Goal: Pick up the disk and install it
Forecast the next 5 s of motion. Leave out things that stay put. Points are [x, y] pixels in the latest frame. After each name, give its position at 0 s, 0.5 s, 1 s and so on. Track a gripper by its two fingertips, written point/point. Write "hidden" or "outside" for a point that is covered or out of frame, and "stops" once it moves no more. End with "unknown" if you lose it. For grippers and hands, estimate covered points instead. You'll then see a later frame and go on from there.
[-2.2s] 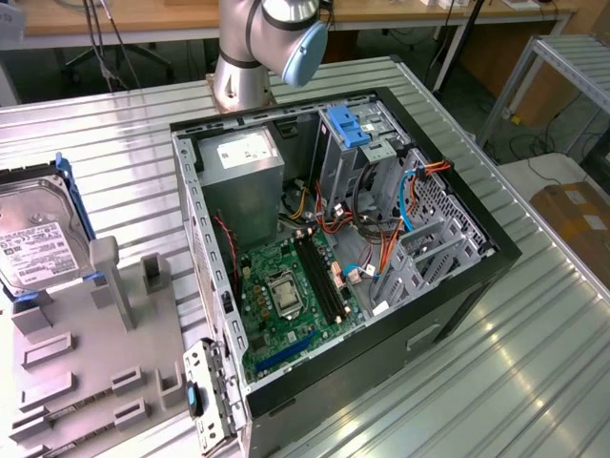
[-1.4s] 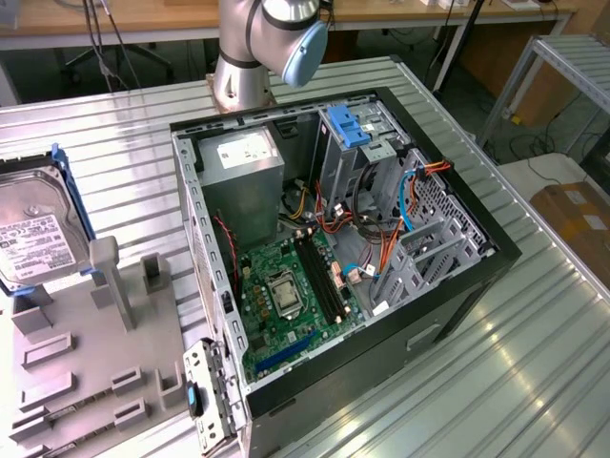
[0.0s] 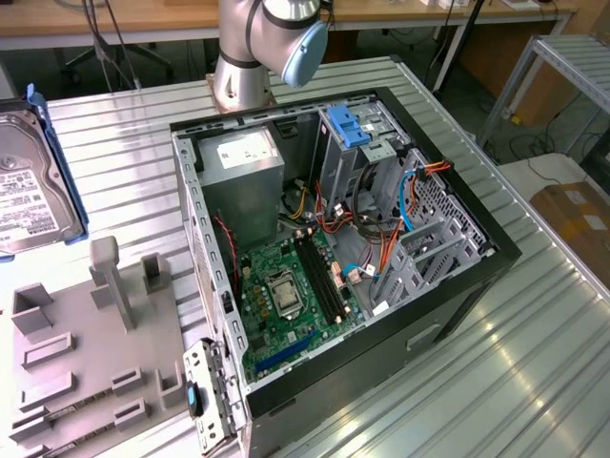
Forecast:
hard disk in blue caddy: [19, 178] [14, 165] [10, 154] [6, 130] [3, 104] [1, 76] [1, 66] [1, 60] [2, 57] [3, 55] [7, 54]

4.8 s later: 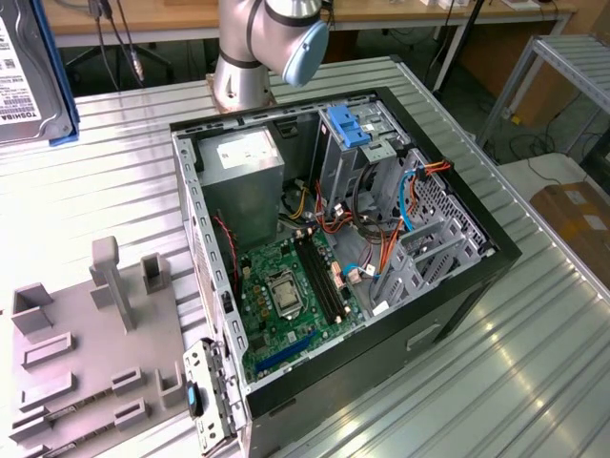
hard disk in blue caddy: [5, 54] [10, 54] [16, 53] [23, 52] [41, 52] [62, 51] [89, 50] [120, 49] [152, 47] [181, 45] [211, 44]

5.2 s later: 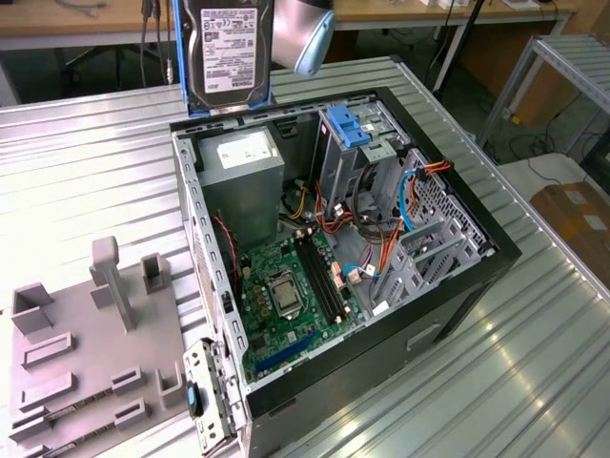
hard disk in blue caddy: [224, 43] [243, 43] [263, 44] [275, 48] [286, 52] [296, 55] [305, 59] [317, 65] [323, 69] stops
black Robotiq gripper: outside outside outside outside [283, 4]/[280, 0] [289, 6]/[286, 1] [299, 11]/[295, 3] [314, 19]/[309, 10] [321, 24]/[316, 14] stops

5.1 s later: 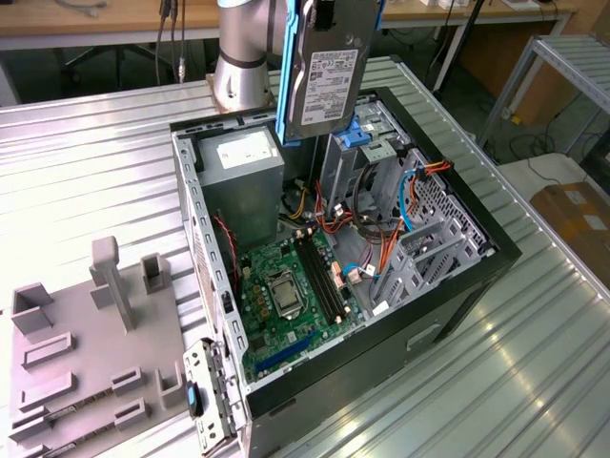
hard disk in blue caddy: [325, 72] [325, 72] [335, 73] [349, 87] [363, 101] [378, 103] [391, 106] [402, 112] [413, 118] [424, 123] [432, 128]
black Robotiq gripper: [323, 27]/[317, 17] [324, 27]/[318, 17] [335, 29]/[329, 19] [351, 46]/[344, 36] [366, 64]/[358, 53] [383, 69]/[374, 58] [398, 76]/[388, 64] [412, 83]/[401, 72] [425, 91]/[414, 79] [439, 98]/[427, 87] [448, 104]/[436, 93]

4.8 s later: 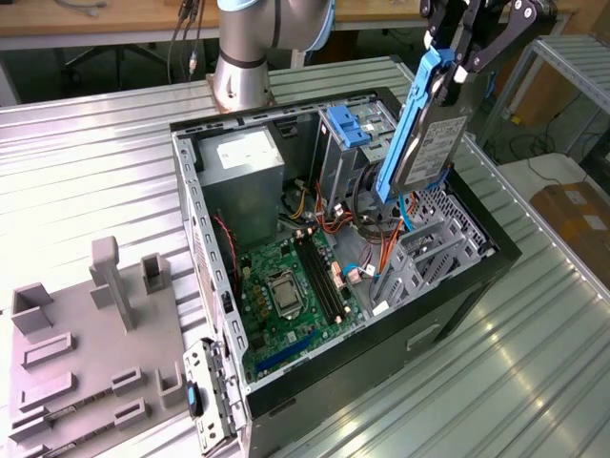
hard disk in blue caddy: [431, 127] [434, 131] [438, 135] [443, 139] [447, 143] [450, 146] [454, 150] [453, 155] [452, 160] stops
black Robotiq gripper: [447, 103]/[435, 92] [452, 108]/[439, 97] [458, 114]/[444, 102] [463, 118]/[450, 107] [467, 122]/[454, 110] [472, 125]/[458, 113] [476, 128]/[462, 116] [475, 135]/[461, 123] [473, 142]/[460, 130] stops

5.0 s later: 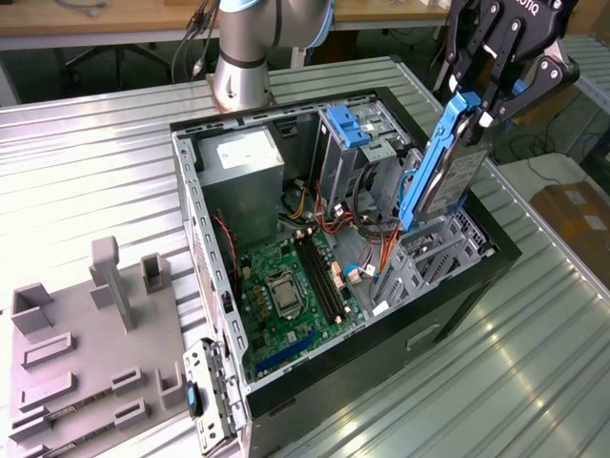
hard disk in blue caddy: [449, 161] [448, 160] [446, 160] [448, 161] [448, 166] [449, 172] [453, 178] [456, 184] [456, 188] [457, 192] [457, 195]
black Robotiq gripper: [470, 143]/[457, 131] [469, 142]/[455, 129] [467, 141]/[454, 128] [469, 144]/[455, 131] [470, 149]/[456, 137] [469, 156]/[456, 143] [474, 163]/[461, 151] [478, 170]/[465, 157] [479, 175]/[465, 162] [480, 180]/[466, 167] [480, 183]/[467, 170]

